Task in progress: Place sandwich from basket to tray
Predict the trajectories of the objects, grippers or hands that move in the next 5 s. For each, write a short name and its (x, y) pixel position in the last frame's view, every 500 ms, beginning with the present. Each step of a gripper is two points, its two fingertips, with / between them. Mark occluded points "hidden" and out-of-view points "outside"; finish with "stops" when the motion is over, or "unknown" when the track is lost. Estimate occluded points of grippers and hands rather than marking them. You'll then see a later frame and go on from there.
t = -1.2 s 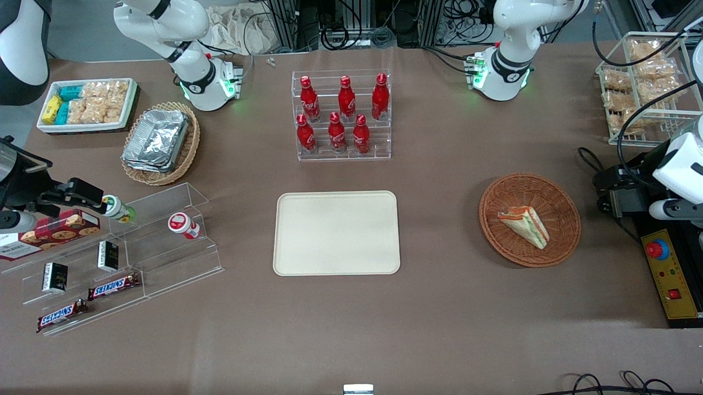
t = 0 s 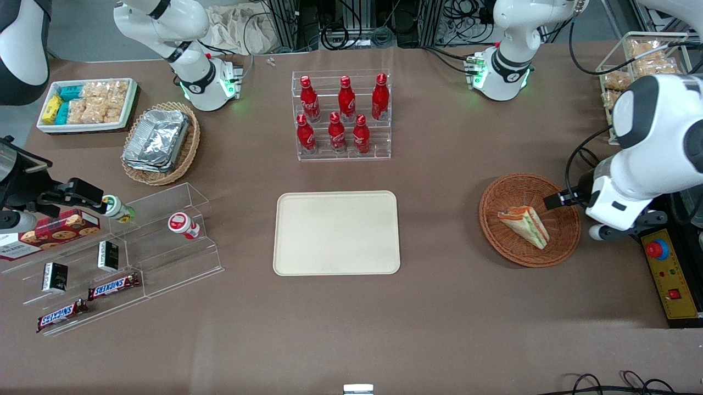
triangular sandwich: (526, 225) (526, 225) (526, 225) (526, 225) (526, 225) (534, 224) (551, 210) (513, 206) (431, 215) (398, 228) (386, 239)
gripper: (550, 206)/(586, 195) (532, 215)/(560, 201) (523, 225)/(546, 207) (517, 226)/(537, 208) (519, 226)/(533, 211) (528, 222)/(535, 214) (555, 208)/(565, 199) (505, 192)/(520, 187) (423, 195)/(440, 195) (388, 210)/(403, 212) (378, 222)/(391, 224)

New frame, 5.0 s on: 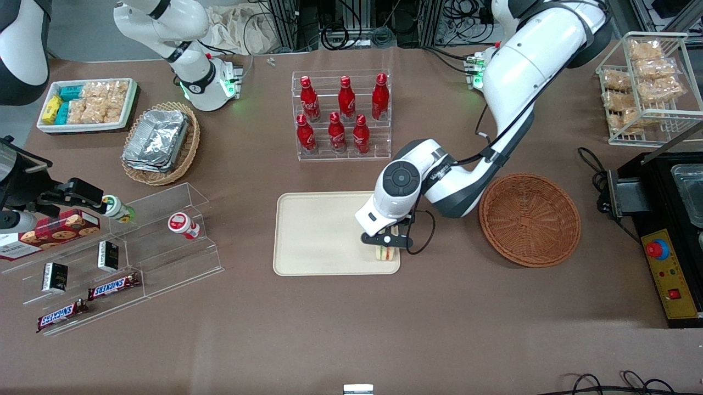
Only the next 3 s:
gripper: (378, 223)/(392, 225) (375, 228)/(391, 229) (375, 229)/(406, 227) (431, 217)/(467, 215) (499, 206)/(541, 206) (550, 200)/(595, 197) (560, 199)/(605, 195)

